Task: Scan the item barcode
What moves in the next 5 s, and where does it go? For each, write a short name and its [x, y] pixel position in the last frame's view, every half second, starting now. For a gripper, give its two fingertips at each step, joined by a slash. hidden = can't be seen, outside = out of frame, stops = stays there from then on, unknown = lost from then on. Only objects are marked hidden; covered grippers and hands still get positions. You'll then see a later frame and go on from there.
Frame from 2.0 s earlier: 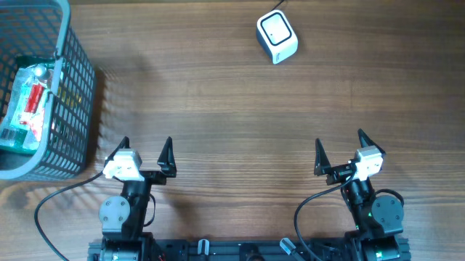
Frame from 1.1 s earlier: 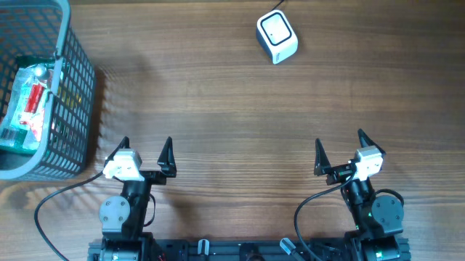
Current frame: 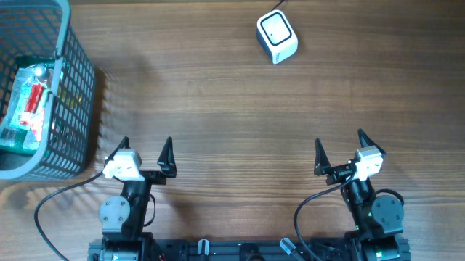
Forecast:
robot's left gripper: [129, 138]/[166, 139] [129, 138]/[166, 139] [129, 138]/[166, 139] [129, 138]/[166, 139] [129, 138]/[166, 139] [129, 138]/[166, 139] [129, 138]/[166, 139] [129, 138]/[166, 139] [129, 138]/[166, 139] [119, 126]/[160, 132] [78, 98]/[133, 100]

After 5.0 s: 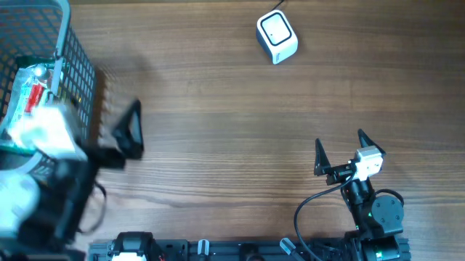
robot's left gripper: [78, 98]/[133, 100] [38, 30]/[95, 17] outside/[16, 75] [7, 133]/[37, 103] [25, 141]/[54, 113] [37, 146]/[63, 122] [44, 140]/[60, 126] [34, 132]/[48, 119] outside [61, 54]/[81, 43] [163, 66]/[185, 62]

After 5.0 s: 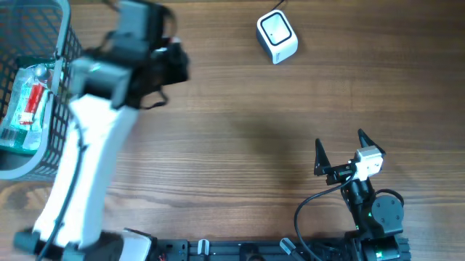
green cup with pink pack on top: hidden [231, 102] hidden hidden hidden hidden [247, 117] stops
robot's left gripper: [163, 66]/[185, 62] [220, 98]/[237, 93] [242, 115]/[258, 107] [240, 123]/[254, 115] [232, 127]/[262, 113] [212, 78]/[251, 71] [31, 27]/[82, 12] outside/[18, 43] [22, 87]/[47, 66] [32, 92]/[55, 71] [45, 93]/[57, 81]

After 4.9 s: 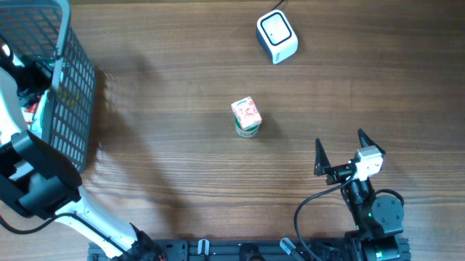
yellow bottle with silver cap: [55, 85] [55, 85] [29, 44] [64, 39] [163, 84] [201, 97] [206, 102] [207, 105] [210, 108] [215, 115] [223, 121]
robot's left gripper: [41, 94]/[58, 77] [46, 90]/[52, 84] outside [60, 43]/[72, 38] [163, 82]/[173, 81] [194, 86]/[203, 86] [199, 96]/[208, 97] [202, 97]/[211, 98] [203, 96]/[211, 97] [207, 105]/[215, 106] [217, 112]/[224, 112]

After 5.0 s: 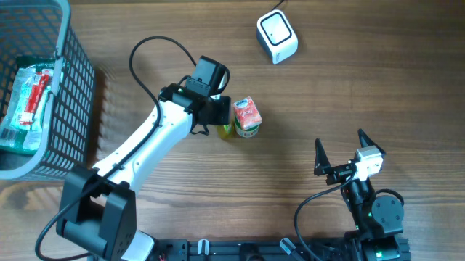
green cup with pink pack on top: [247, 117] [262, 117] [278, 116] [282, 115] stops
yellow bottle with silver cap: [223, 121] [239, 121] [257, 124] hidden hidden hidden [244, 119] stops
robot's left gripper: [217, 112]/[224, 112] [229, 112]/[236, 113] [251, 116]/[258, 119] [257, 118]/[264, 121] [243, 112]/[251, 115] [230, 109]/[261, 118] [226, 98]/[261, 107] [140, 20]/[187, 15] outside outside/[8, 80] [6, 101]/[45, 104]

